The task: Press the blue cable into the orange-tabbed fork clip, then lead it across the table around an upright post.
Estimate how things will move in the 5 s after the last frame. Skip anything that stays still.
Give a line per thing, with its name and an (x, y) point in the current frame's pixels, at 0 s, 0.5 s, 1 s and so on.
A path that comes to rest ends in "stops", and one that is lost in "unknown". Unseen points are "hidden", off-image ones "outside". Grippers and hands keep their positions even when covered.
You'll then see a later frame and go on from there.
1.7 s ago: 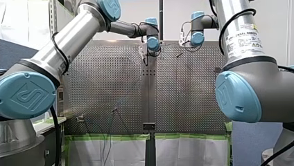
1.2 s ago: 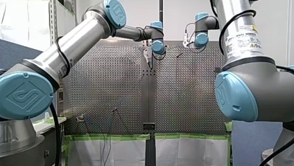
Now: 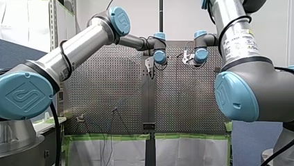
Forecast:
blue cable: (145, 82) (146, 81) (147, 81) (149, 81) (152, 85) (153, 89) (155, 93) (155, 95) (155, 95) stops
robot's left gripper: (164, 61) (163, 62) (160, 62) (160, 62) (159, 62) (160, 63) (160, 63) (159, 67) (156, 74) (156, 77) (156, 75)
robot's right gripper: (197, 63) (197, 71) (198, 75) (198, 81) (199, 88) (199, 91) (200, 100) (202, 105) (204, 111) (205, 115) (211, 125)

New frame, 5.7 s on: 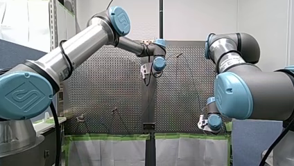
blue cable: (156, 91) (156, 91) (156, 90) (156, 90) (156, 90) (156, 89) (156, 89) (156, 88) (158, 90) (159, 94) (161, 96)
robot's left gripper: (158, 69) (159, 68) (159, 70) (158, 74) (156, 79) (155, 89) (156, 87) (153, 86) (155, 87) (153, 99) (144, 105)

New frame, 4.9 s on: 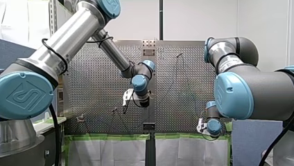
robot's left gripper: (146, 104) (129, 109) (114, 113) (110, 113) (105, 112) (104, 114) (98, 115) (92, 122) (98, 124) (100, 123) (102, 122)

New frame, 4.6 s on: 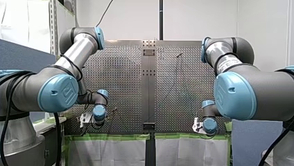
robot's left gripper: (100, 122) (103, 124) (103, 124) (103, 124) (105, 124) (107, 122) (108, 122) (107, 121) (105, 118) (104, 122) (106, 113)

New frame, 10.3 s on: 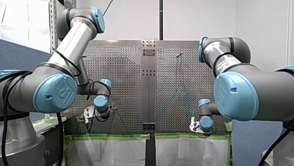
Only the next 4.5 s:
robot's left gripper: (106, 115) (107, 116) (110, 111) (111, 112) (110, 115) (111, 112) (111, 105) (109, 99) (105, 105) (110, 99)

